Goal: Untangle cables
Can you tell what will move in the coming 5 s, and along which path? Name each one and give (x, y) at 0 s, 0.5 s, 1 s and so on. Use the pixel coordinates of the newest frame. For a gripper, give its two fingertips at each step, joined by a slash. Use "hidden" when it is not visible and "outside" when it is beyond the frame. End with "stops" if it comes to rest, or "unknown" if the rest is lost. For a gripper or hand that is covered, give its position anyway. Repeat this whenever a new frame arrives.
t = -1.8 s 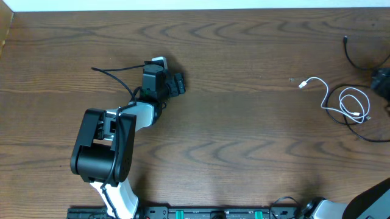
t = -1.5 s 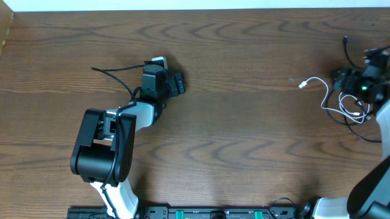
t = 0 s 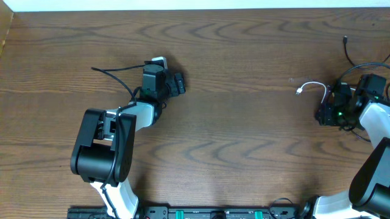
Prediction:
robot's right gripper: (316, 115)/(330, 116) (318, 118)/(328, 119) (322, 124)/(322, 124) (325, 113)/(325, 113) (378, 93)/(378, 93) (386, 98)/outside (329, 89)/(350, 99) (289, 100)/(315, 101) (274, 104)/(301, 100) stops

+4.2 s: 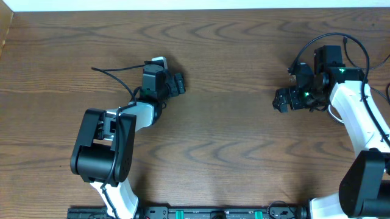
robot's left gripper: (160, 80)/(181, 76) (160, 80)/(181, 76) (158, 80)/(180, 76) (150, 80)/(172, 75) (133, 45)/(163, 45) (119, 33)/(156, 40) (95, 64)/(137, 70) (91, 102)/(129, 103) (103, 115)/(137, 115) (107, 127)/(137, 125) (106, 127)/(136, 125)

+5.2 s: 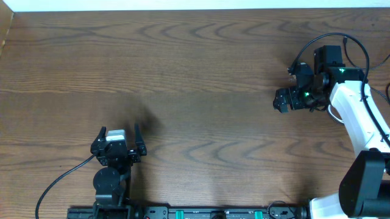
robot's right gripper: (274, 104)/(301, 100) (274, 104)/(301, 100) (274, 104)/(301, 100) (274, 104)/(301, 100) (279, 81)/(308, 76) (279, 108)/(311, 102) (279, 119)/(311, 112) (282, 126)/(314, 121) (285, 124)/(318, 120) stops

